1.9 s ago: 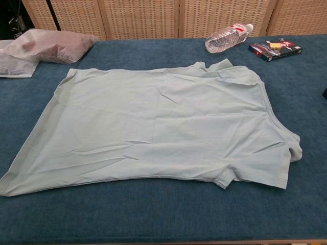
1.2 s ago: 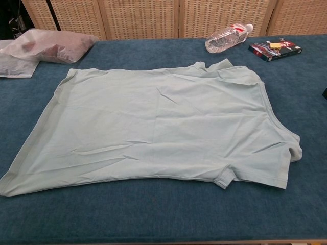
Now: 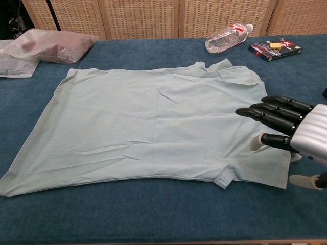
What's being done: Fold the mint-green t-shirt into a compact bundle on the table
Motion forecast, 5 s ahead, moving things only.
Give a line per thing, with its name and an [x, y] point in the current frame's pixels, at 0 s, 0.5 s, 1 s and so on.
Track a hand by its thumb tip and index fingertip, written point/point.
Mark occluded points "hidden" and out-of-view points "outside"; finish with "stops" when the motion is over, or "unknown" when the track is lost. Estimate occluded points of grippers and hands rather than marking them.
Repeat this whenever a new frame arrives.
left robot hand: outside outside outside outside [0, 186]/[26, 121] [4, 201]/[33, 149] [7, 202]/[33, 157] [7, 200]/[31, 160] [6, 197]/[29, 158] [9, 179]/[22, 166] [8, 179]/[11, 177]
right robot hand: [290, 179]/[252, 149] [278, 175]/[254, 155] [268, 165]/[264, 159] [263, 163]/[259, 157] [265, 159]/[260, 153] [268, 156]/[262, 150] [269, 156]/[263, 151] stops

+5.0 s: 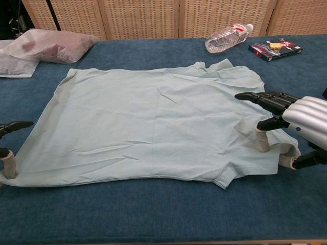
mint-green t-shirt: [152, 127] [153, 131] [158, 168] [161, 186] [159, 183] [160, 159] [162, 148] [162, 140] [163, 137] [165, 137] [167, 134]
left robot hand: [8, 179]/[11, 177] [1, 190]/[2, 188] outside outside outside [0, 141]/[3, 137] [29, 114]/[32, 112] [48, 102]/[51, 101] [51, 101]/[54, 100] [54, 104]/[68, 84] [49, 100]/[63, 69]
right robot hand: [270, 157]/[265, 151] [281, 173]/[275, 166] [318, 231]/[317, 226] [326, 244]/[326, 244] [326, 209]/[326, 200] [293, 131]/[285, 124] [268, 105]/[261, 100] [251, 94]/[245, 90] [251, 92]/[246, 88] [249, 95]/[244, 91] [251, 94]/[247, 89]

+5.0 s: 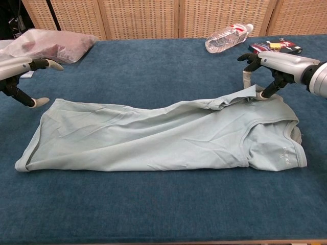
mint-green t-shirt: [167, 134] [170, 132] [170, 132] [170, 132] [170, 132] [170, 132] [170, 132] [170, 132] [170, 132] [170, 132] [161, 130]
left robot hand: [49, 100]/[63, 69] [38, 93]/[54, 63] [29, 90]/[45, 59] [18, 92]/[36, 61] [22, 96]/[41, 67] [49, 103]/[64, 80] [64, 106]/[75, 90] [66, 109]/[75, 98] [65, 111]/[69, 103] [64, 109]/[65, 103] [54, 103]/[55, 98]
right robot hand: [251, 94]/[247, 89] [258, 107]/[242, 76] [274, 104]/[254, 61] outside outside outside outside outside outside outside outside

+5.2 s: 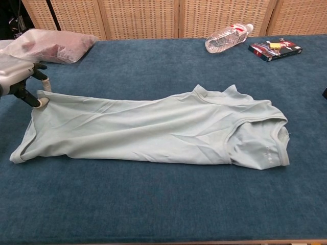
mint-green t-shirt: [155, 128] [92, 114] [52, 107] [50, 104] [62, 102] [71, 100] [86, 102] [91, 104] [93, 106] [95, 107] [96, 107]
left robot hand: [48, 100]/[49, 94] outside outside outside [3, 37]/[6, 34] [43, 34]/[47, 29] [77, 40]/[80, 35] [104, 54]/[107, 48] [124, 66]/[126, 60] [137, 77]/[140, 66] [145, 84]/[148, 49]

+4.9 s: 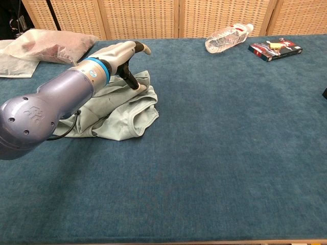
left robot hand: [146, 87]/[150, 54] [138, 73]/[142, 31] [72, 85]/[84, 47] [66, 104]/[80, 76] [74, 106]/[85, 88] [77, 104]/[83, 92] [76, 99]/[80, 89] [77, 90]/[82, 82] [86, 87]/[92, 79] [97, 100]/[106, 92] [111, 107]/[121, 101]

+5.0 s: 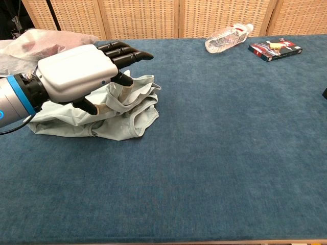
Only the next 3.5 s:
left robot hand: [111, 107]/[121, 101] [124, 122]/[133, 118] [130, 131]/[142, 127] [128, 118]/[185, 80] [122, 84]/[158, 17] [123, 97]/[146, 40] [136, 107]/[157, 56] [138, 104]/[157, 52]

